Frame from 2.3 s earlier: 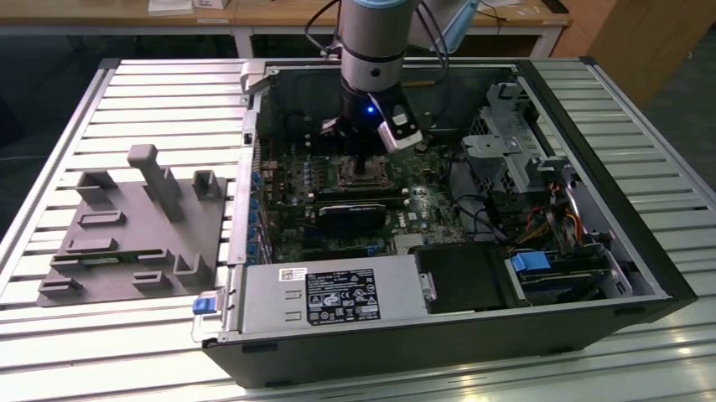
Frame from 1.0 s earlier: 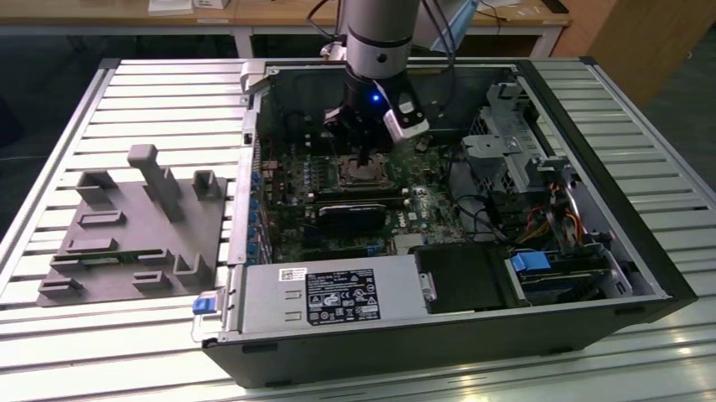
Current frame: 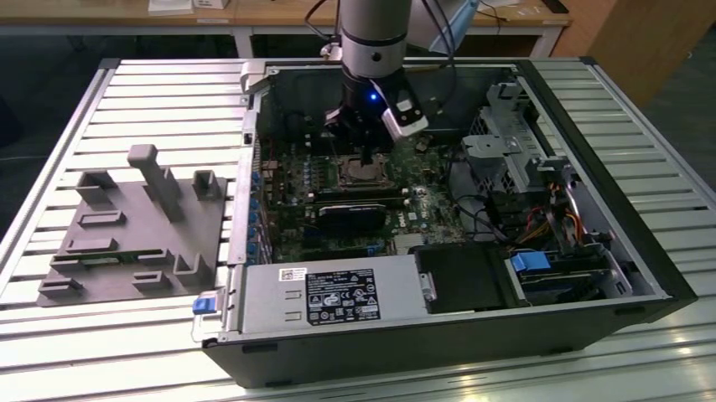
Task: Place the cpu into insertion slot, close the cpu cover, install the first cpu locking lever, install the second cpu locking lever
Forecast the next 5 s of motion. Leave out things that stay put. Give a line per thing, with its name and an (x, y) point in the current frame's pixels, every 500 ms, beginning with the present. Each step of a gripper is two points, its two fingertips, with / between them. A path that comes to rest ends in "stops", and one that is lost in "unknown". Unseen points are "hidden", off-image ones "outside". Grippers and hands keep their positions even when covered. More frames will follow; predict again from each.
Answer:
gripper: (366, 165)/(366, 165) (367, 161)/(367, 161) (367, 158)/(367, 158) (367, 158)/(367, 158) (367, 158)/(367, 158) (367, 158)/(367, 158) (364, 158)/(364, 158) (360, 159)/(359, 159) (352, 159)/(352, 159) (344, 159)/(344, 159) (335, 160)/(335, 160)

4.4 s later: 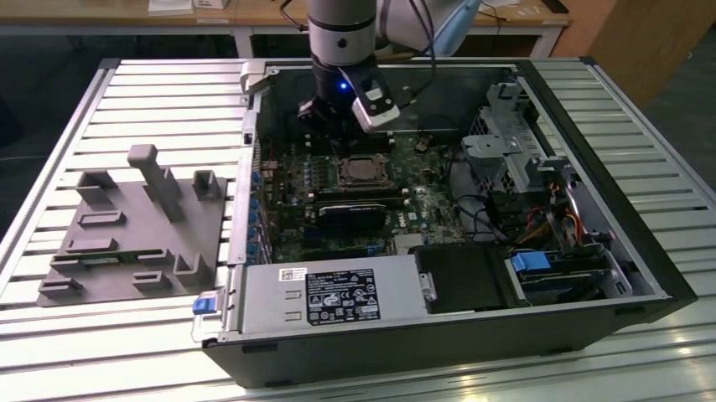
gripper: (346, 159)/(346, 159) (337, 160)/(337, 160) (333, 159)/(333, 159) (333, 157)/(333, 157) (329, 157)/(329, 157) (326, 154)/(326, 154) (323, 149)/(323, 149) (321, 143)/(321, 143) (320, 138)/(320, 138) (322, 137)/(322, 137) (331, 137)/(331, 137)

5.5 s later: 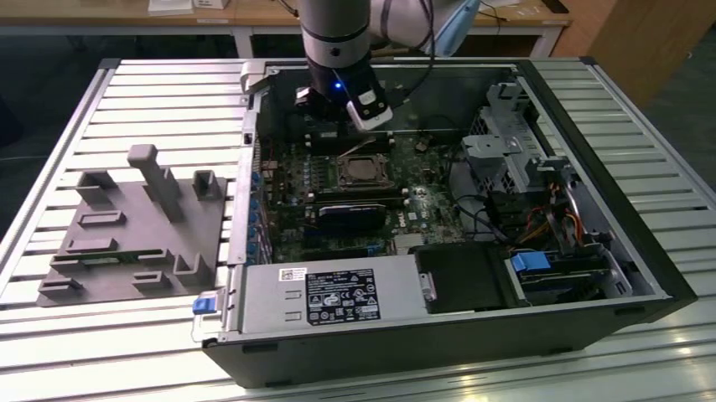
gripper: (342, 137)/(342, 137) (351, 136)/(351, 136) (354, 136)/(354, 136) (355, 136)/(354, 136) (355, 138)/(355, 138) (359, 139)/(359, 139) (362, 140)/(362, 140) (365, 141)/(364, 141) stops

